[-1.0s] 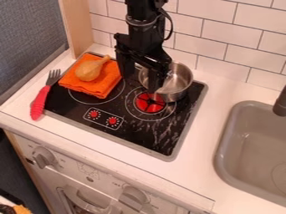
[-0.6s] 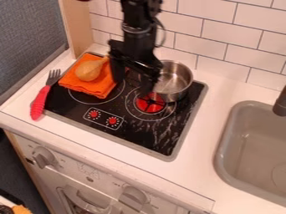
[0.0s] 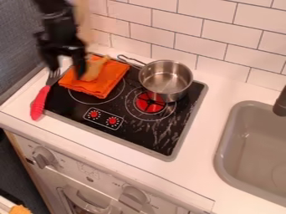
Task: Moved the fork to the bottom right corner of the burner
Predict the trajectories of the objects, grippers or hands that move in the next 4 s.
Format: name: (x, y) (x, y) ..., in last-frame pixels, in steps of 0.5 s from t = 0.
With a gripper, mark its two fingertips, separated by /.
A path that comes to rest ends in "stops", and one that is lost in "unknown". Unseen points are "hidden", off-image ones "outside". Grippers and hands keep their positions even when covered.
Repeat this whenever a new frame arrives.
fork with red handle: (43, 95) (43, 95) (43, 95) (43, 95) (42, 96) (40, 95) (73, 92) (143, 129) (162, 146)
black robot gripper: (53, 70)/(80, 78) (33, 90)/(58, 96) (22, 94)/(48, 100) (22, 102)/(47, 108) (31, 102)/(45, 106) (29, 101)/(43, 105) (63, 98)/(79, 102) (130, 134)/(145, 142) (149, 149)/(167, 158)

